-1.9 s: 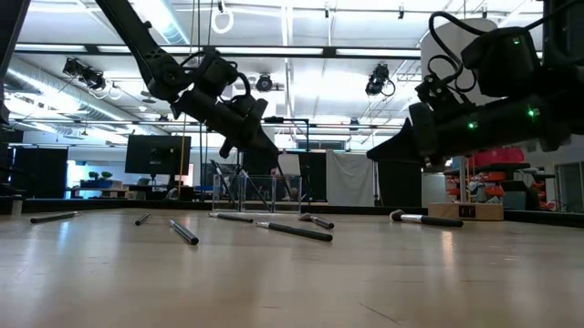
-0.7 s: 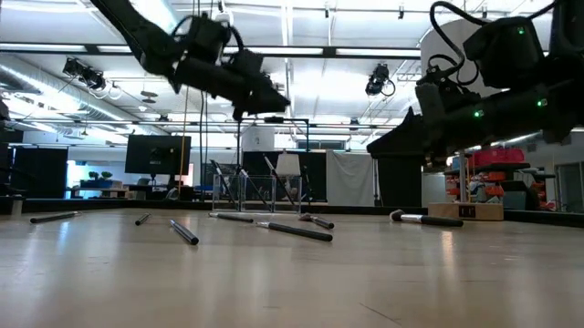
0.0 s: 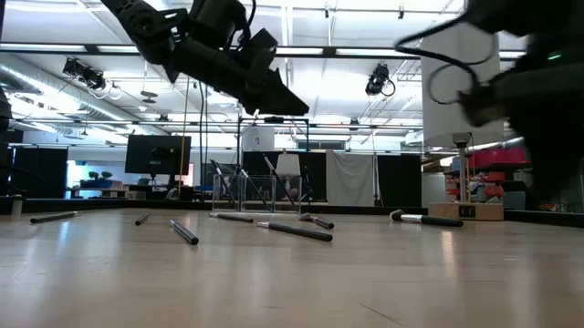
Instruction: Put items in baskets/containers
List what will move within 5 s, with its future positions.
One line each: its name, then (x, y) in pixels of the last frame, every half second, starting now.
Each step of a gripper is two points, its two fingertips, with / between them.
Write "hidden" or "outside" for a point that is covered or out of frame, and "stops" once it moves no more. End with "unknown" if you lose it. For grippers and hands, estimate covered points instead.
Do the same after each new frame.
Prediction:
thin small-tipped makeup brush: hidden hidden hidden hidden (573, 233) (529, 234) (491, 235) (454, 233) (435, 228) (428, 226) (429, 226)
robot's left gripper: (304, 111)/(307, 108) (291, 126)/(294, 123) (290, 126)/(293, 123) (291, 123)/(294, 119) stops
robot's right gripper: (551, 199)/(560, 204) outside outside outside outside (577, 244)/(577, 244) (509, 242)/(509, 242) (450, 223)/(449, 220) (407, 228)/(407, 222) (407, 238)/(407, 235) (415, 244)/(415, 243)

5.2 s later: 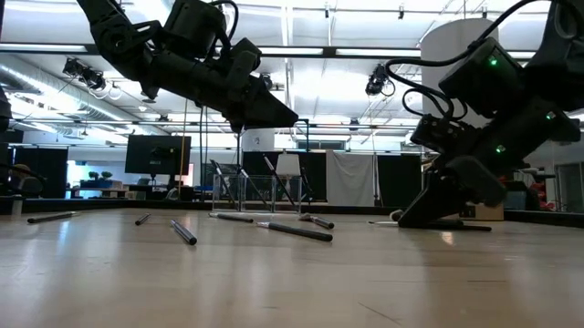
thin small-tipped makeup brush: (430, 226) (415, 213) (370, 135) (377, 110) (380, 100) (380, 101) (366, 106) (310, 122) (253, 138) (229, 157) (227, 178)
robot's left gripper: (293, 123)/(296, 118) (296, 118)/(297, 113) (313, 117)/(310, 113) (345, 77)/(343, 66) (346, 72)/(345, 67) (345, 69)/(345, 68) (339, 72)/(339, 72) (256, 106)/(256, 105) (231, 114)/(231, 114) (222, 125)/(223, 124) (221, 149)/(222, 149)
robot's right gripper: (414, 243)/(414, 243) (383, 206)/(383, 206) (358, 126)/(358, 126) (357, 83)/(356, 83) (357, 82)/(356, 82) (357, 83)/(356, 83) (356, 110)/(354, 115) (349, 136)/(352, 143) stops

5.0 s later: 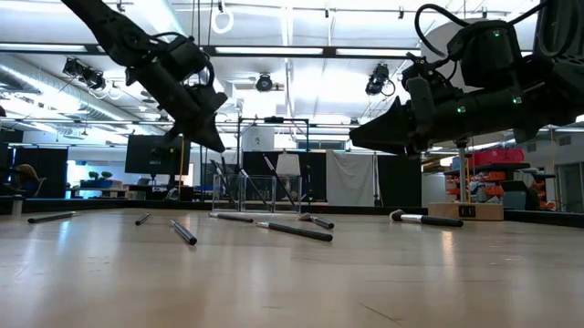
robot's left gripper: (221, 149)/(222, 149) (214, 154)/(220, 152) (213, 136)/(223, 132) (263, 128)/(264, 127) (270, 157)/(270, 157) (267, 151)/(267, 151) (272, 128)/(272, 128) (279, 105)/(279, 105) (267, 140)/(267, 140) (250, 157)/(250, 157) (250, 153)/(250, 153)
robot's right gripper: (349, 136)/(352, 142) (349, 136)/(352, 142) (349, 139)/(352, 145) (349, 138)/(352, 145) (349, 138)/(352, 145) (349, 138)/(352, 145) (350, 139)/(353, 147) (351, 141)/(351, 148) (336, 173)/(345, 177) (302, 204)/(319, 205) (323, 240)/(329, 239)

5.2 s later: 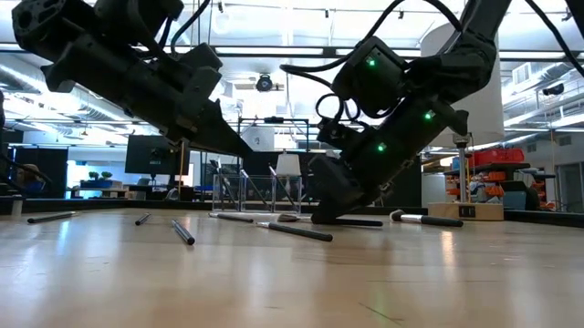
fluffy brown-bristled makeup brush: (329, 220) (332, 186) (334, 108) (340, 69) (348, 65) (350, 59) (352, 60) (306, 97) (257, 132) (228, 149) (230, 158)
robot's left gripper: (249, 152)/(249, 152) (246, 154)/(246, 154) (275, 129)/(276, 127) (323, 66)/(322, 49) (326, 64)/(321, 52) (341, 33)/(335, 12) (339, 27)/(337, 21) (323, 76)/(322, 73) (248, 98)/(249, 97) (227, 129)/(228, 129) (234, 131)/(236, 130)
robot's right gripper: (329, 244)/(330, 244) (329, 213)/(329, 213) (323, 76)/(323, 77) (329, 56)/(328, 57) (340, 57)/(338, 58) (341, 47)/(339, 48) (341, 47)/(340, 48) (341, 119)/(337, 128) (336, 140)/(335, 150) stops

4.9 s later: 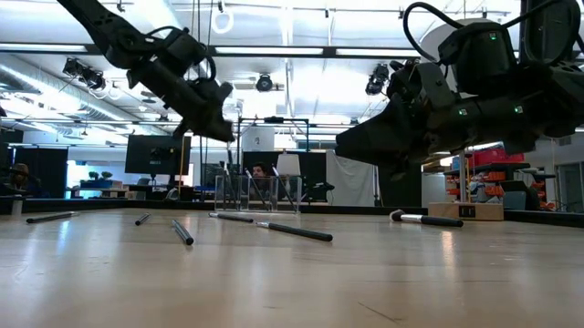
fluffy brown-bristled makeup brush: (230, 160) (228, 148) (237, 169) (234, 173) (230, 176) stops
black makeup brush with silver ferrule: (294, 231) (294, 231) (294, 231) (294, 231) (294, 231) (294, 231) (294, 231) (294, 231) (294, 231) (295, 231) (303, 221)
robot's left gripper: (232, 139)/(234, 138) (230, 125)/(231, 124) (239, 146)/(241, 145) (235, 151)/(237, 150) (231, 154)/(233, 153) (226, 152)/(235, 148) (222, 98)/(228, 95) (239, 110)/(243, 106) (225, 151)/(228, 148) (225, 169)/(230, 167) (226, 167)/(230, 164)
robot's right gripper: (336, 141)/(335, 151) (335, 142)/(335, 152) (335, 142)/(335, 151) (335, 142)/(335, 152) (335, 142)/(335, 152) (335, 142)/(335, 152) (337, 141)/(337, 152) (348, 166)/(350, 173) (345, 145)/(350, 154) (275, 195)/(288, 199) (279, 241)/(289, 239)

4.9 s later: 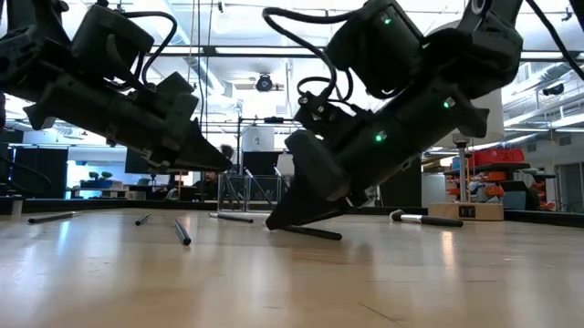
black makeup brush with silver ferrule: (302, 231) (308, 184) (314, 138) (319, 92) (307, 67) (302, 58) (298, 68) (286, 107) (278, 120) (288, 164) (287, 166)
robot's left gripper: (226, 168)/(230, 165) (227, 165)/(232, 162) (232, 146)/(235, 143) (248, 100)/(244, 93) (275, 44)/(262, 22) (273, 35)/(267, 23) (270, 25)/(269, 24) (259, 74)/(259, 73) (271, 100)/(272, 99) (284, 138)/(285, 138) (286, 130)/(287, 129)
robot's right gripper: (275, 232)/(288, 231) (290, 258)/(291, 258) (309, 218)/(309, 218) (296, 73)/(296, 73) (280, 35)/(280, 36) (280, 35)/(280, 36) (279, 39)/(279, 40) (333, 125)/(334, 132) (336, 160)/(339, 166) stops

